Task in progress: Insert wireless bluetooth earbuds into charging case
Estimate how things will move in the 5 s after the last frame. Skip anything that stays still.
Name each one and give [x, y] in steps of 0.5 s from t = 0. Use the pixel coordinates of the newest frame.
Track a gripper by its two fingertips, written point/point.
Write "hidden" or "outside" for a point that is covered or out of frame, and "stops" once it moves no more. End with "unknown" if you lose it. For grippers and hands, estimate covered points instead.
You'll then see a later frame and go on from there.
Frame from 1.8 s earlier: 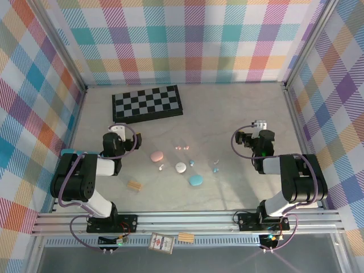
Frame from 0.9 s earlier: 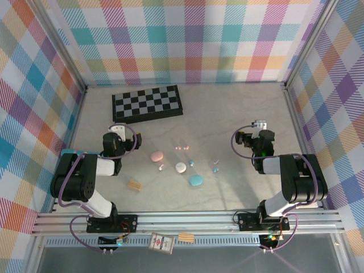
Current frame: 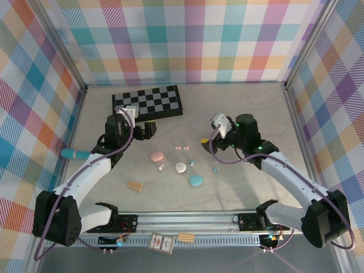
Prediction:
blue charging case: [196, 180] [196, 180] [196, 180] [196, 179] [197, 168] [198, 156] [196, 151] [196, 152] stops
robot's left gripper: [134, 119]/[153, 122] [134, 126]/[153, 129] [136, 126]/[154, 130] [136, 126]/[154, 130] [137, 126]/[155, 131] [173, 137]/[184, 153] [192, 150]/[195, 167] [194, 153]/[195, 165] [194, 154]/[195, 164] stops
robot's right gripper: [205, 137]/[219, 121] [196, 180]/[195, 159] [197, 186]/[195, 167] [199, 182]/[197, 171] [200, 179]/[199, 171] [201, 157]/[202, 149] [198, 154]/[199, 146] [199, 158]/[199, 151] stops

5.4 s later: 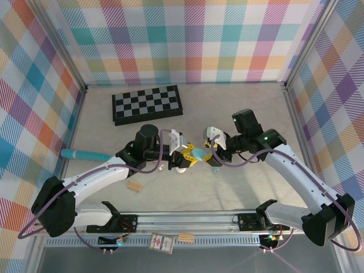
blue charging case: [199, 154] [200, 152] [200, 151] [200, 151] [201, 150] [202, 150] [202, 150] [202, 149] [201, 145] stops
robot's left gripper: [197, 153]/[197, 160] [198, 151]/[198, 158] [198, 150]/[199, 157] [199, 150]/[199, 157] [200, 152]/[200, 158] [201, 151]/[201, 158] [201, 152]/[201, 158] [201, 148]/[201, 161] [201, 144]/[202, 157] stops
robot's right gripper: [204, 157]/[206, 144] [203, 155]/[205, 142] [205, 151]/[207, 139] [205, 148]/[208, 136] [207, 141]/[210, 129] [206, 143]/[208, 137] [206, 144]/[206, 142] [205, 143]/[205, 141] [205, 138]/[205, 136] stops

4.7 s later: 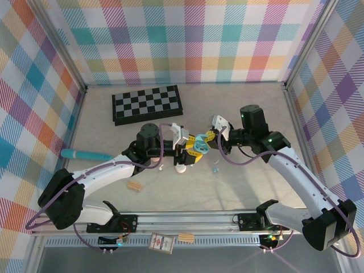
blue charging case: [201, 144] [201, 144] [199, 144] [197, 143] [194, 142] [184, 134] [176, 127] [173, 127] stops
robot's left gripper: [202, 145]/[203, 155] [202, 146]/[203, 154] [202, 147]/[202, 154] [200, 147]/[201, 154] [194, 144]/[195, 151] [185, 137]/[187, 143] [175, 129]/[178, 135] [174, 129]/[176, 135] stops
robot's right gripper: [205, 137]/[205, 136] [204, 138]/[205, 136] [204, 139]/[205, 136] [204, 144]/[207, 130] [221, 127]/[231, 116] [216, 132]/[227, 132] [194, 150]/[204, 151] [187, 154]/[195, 154] [186, 158]/[193, 158] [186, 160]/[191, 160] [187, 161]/[191, 161]

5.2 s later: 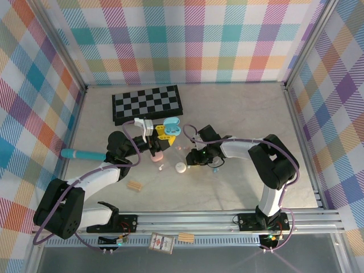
blue charging case: [172, 126] [171, 126] [172, 126] [171, 126] [180, 127] [188, 128] [190, 128] [191, 127] [191, 127] [189, 125] [188, 124]
blue earbud: [189, 165] [189, 167] [193, 160] hidden hidden hidden hidden hidden hidden [191, 127] [190, 127]
robot's left gripper: [172, 129]/[175, 135] [172, 128]/[174, 135] [172, 129]/[174, 135] [172, 129]/[175, 135] [181, 130]/[184, 136] [190, 129]/[192, 136] [190, 129]/[193, 135] [191, 129]/[193, 135] [191, 129]/[193, 135] [190, 128]/[193, 134] [186, 124]/[189, 130]
robot's right gripper: [188, 162]/[191, 161] [188, 163]/[191, 162] [194, 155]/[197, 155] [204, 145]/[207, 145] [199, 124]/[202, 123] [190, 123]/[193, 123] [189, 125]/[192, 124] [189, 125]/[192, 124] [186, 126]/[191, 125] [203, 136]/[211, 134] [216, 153]/[226, 153]

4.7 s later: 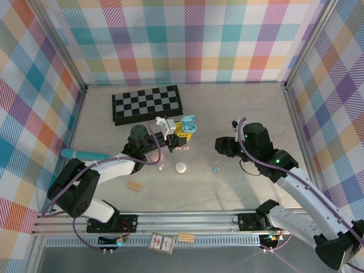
blue charging case: [188, 124] [188, 124] [187, 124] [186, 123] [184, 121] [178, 116] [168, 110] [156, 105] [156, 105] [158, 107] [162, 110]
blue earbud: [191, 127] [190, 127] [189, 127] [188, 126] [186, 124] [181, 120] [172, 114] [161, 108] [161, 109] [163, 111] [166, 113]
robot's left gripper: [188, 126]/[191, 132] [186, 124]/[189, 130] [187, 126]/[190, 132] [187, 125]/[189, 132] [182, 121]/[185, 128] [182, 121]/[185, 127] [166, 111]/[170, 116] [157, 107]/[161, 113] stops
robot's right gripper: [216, 139]/[225, 139] [214, 160]/[224, 161] [209, 166]/[219, 165] [207, 164]/[217, 163] [207, 170]/[217, 169] [208, 164]/[218, 163] [208, 171]/[218, 165] [207, 175]/[213, 168] [211, 175]/[214, 170] stops

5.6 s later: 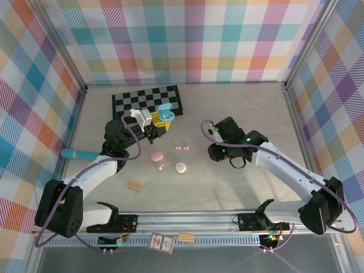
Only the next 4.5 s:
blue charging case: [166, 113] [178, 123] [185, 130] [187, 131] [187, 130] [187, 130] [188, 130] [188, 131] [187, 126] [187, 123]
blue earbud: [169, 116] [181, 126] [188, 134] [189, 135] [189, 134] [189, 134] [191, 134] [190, 134] hidden hidden
robot's left gripper: [166, 115]/[170, 121] [178, 125]/[181, 131] [186, 132]/[188, 139] [187, 134]/[189, 141] [187, 132]/[189, 139] [187, 132]/[189, 139] [188, 132]/[190, 139] [188, 132]/[190, 139] [188, 126]/[190, 133] [188, 123]/[190, 130]
robot's right gripper: [212, 151]/[216, 149] [200, 136]/[203, 135] [192, 129]/[195, 128] [193, 129]/[195, 128] [192, 129]/[195, 128] [192, 129]/[196, 128] [196, 127]/[205, 124] [189, 117]/[202, 116] [194, 117]/[202, 120] [189, 115]/[191, 121]

